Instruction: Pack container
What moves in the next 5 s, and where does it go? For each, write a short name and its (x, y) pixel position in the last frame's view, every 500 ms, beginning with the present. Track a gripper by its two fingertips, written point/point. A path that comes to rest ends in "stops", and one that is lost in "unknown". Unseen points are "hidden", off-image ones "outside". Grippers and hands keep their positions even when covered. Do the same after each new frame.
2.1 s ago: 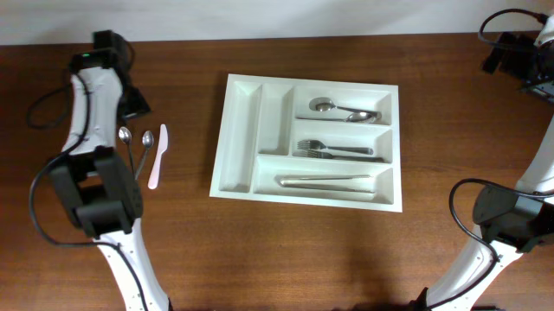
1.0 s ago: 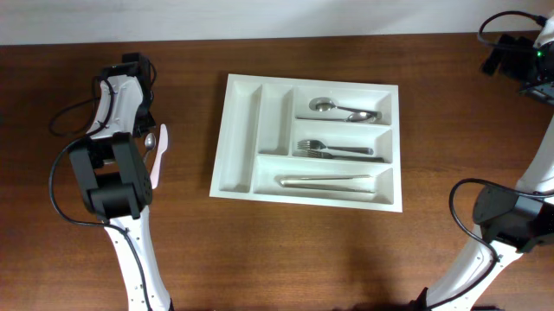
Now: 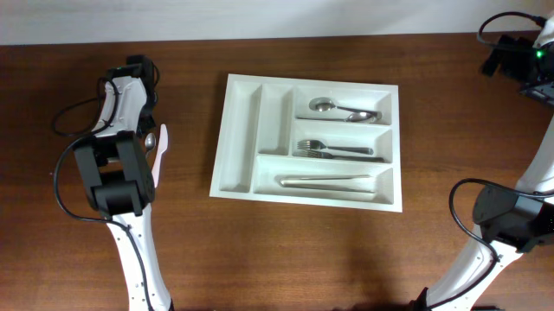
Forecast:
robot's left gripper: (121, 140)/(124, 139) (119, 149)/(119, 149) (118, 125)/(118, 125) (198, 75)/(198, 75) (270, 105)/(270, 105) (239, 109)/(263, 110) (159, 103)/(196, 101) (134, 129)/(161, 121) (139, 138)/(163, 130) (140, 142)/(160, 135) (143, 142)/(153, 138)

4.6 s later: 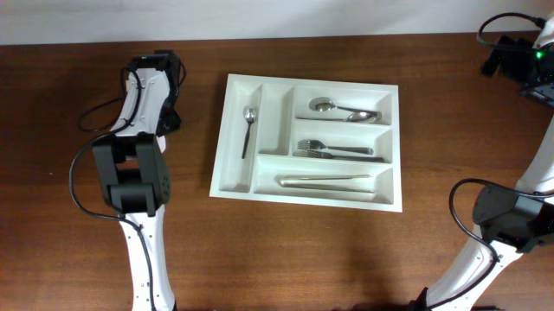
robot's left gripper: (139, 142)/(158, 135) (144, 144)/(153, 141) (142, 148)/(142, 148) (171, 87)/(171, 87) (239, 98)/(239, 98) (244, 108)/(244, 108) (192, 95)/(226, 92) (141, 109)/(177, 110) (148, 142)/(175, 140) (160, 155)/(169, 154) (163, 153)/(165, 153)

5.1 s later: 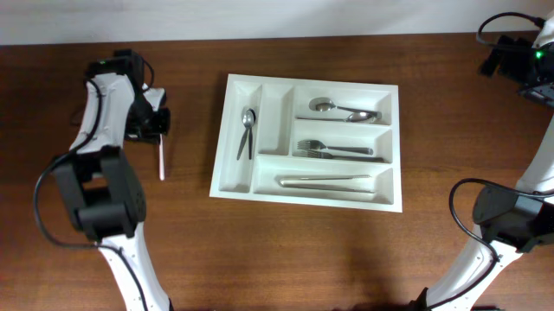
pale pink plastic knife: (161, 148) (163, 147) (166, 145) (166, 145) (166, 145) (167, 142) (199, 123) (256, 105) (275, 112) stops
robot's left gripper: (160, 142)/(160, 142) (221, 94)/(221, 94) (153, 109)/(172, 110) (147, 143)/(167, 144) (156, 148)/(175, 148) (167, 149)/(168, 149) (186, 117)/(188, 117) (269, 94)/(272, 94) (271, 108)/(282, 109) (208, 52)/(238, 57) (78, 31)/(128, 31)
robot's right gripper: (480, 70)/(523, 92) (480, 70)/(523, 93) (480, 70)/(523, 92) (480, 70)/(522, 92) (480, 70)/(523, 92) (480, 70)/(522, 93) (480, 70)/(522, 92) (480, 70)/(522, 93) (480, 70)/(522, 93) (471, 51)/(517, 66) (523, 76)/outside

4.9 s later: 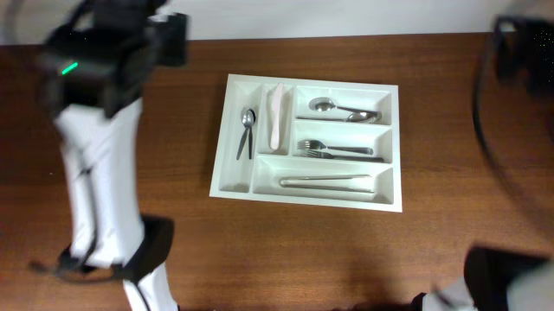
robot's left gripper: (123, 28)/(167, 32) outside/(69, 52) outside/(83, 66) outside/(83, 67) outside/(83, 67) outside/(83, 67) outside/(83, 67) outside/(83, 67) outside/(83, 67) outside/(83, 67) (3, 118)/(87, 109)
robot's right gripper: (500, 32)/outside (540, 123)/outside (539, 122)/outside (539, 122)/outside (515, 112)/outside (441, 190)/(503, 189) (399, 215)/(448, 211) (389, 221)/(434, 218) (385, 226)/(428, 223) stops

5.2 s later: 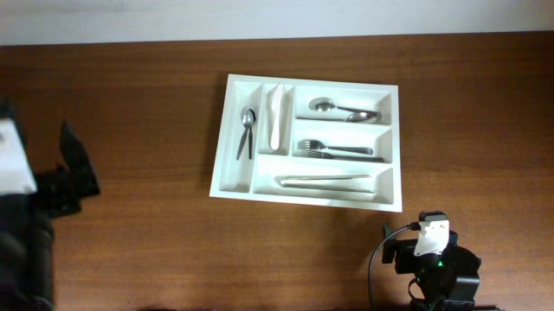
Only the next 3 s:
robot's left gripper: outside/(71, 125) (97, 178)/(153, 170) (122, 201)/(171, 195) (127, 205)/(175, 199) stops

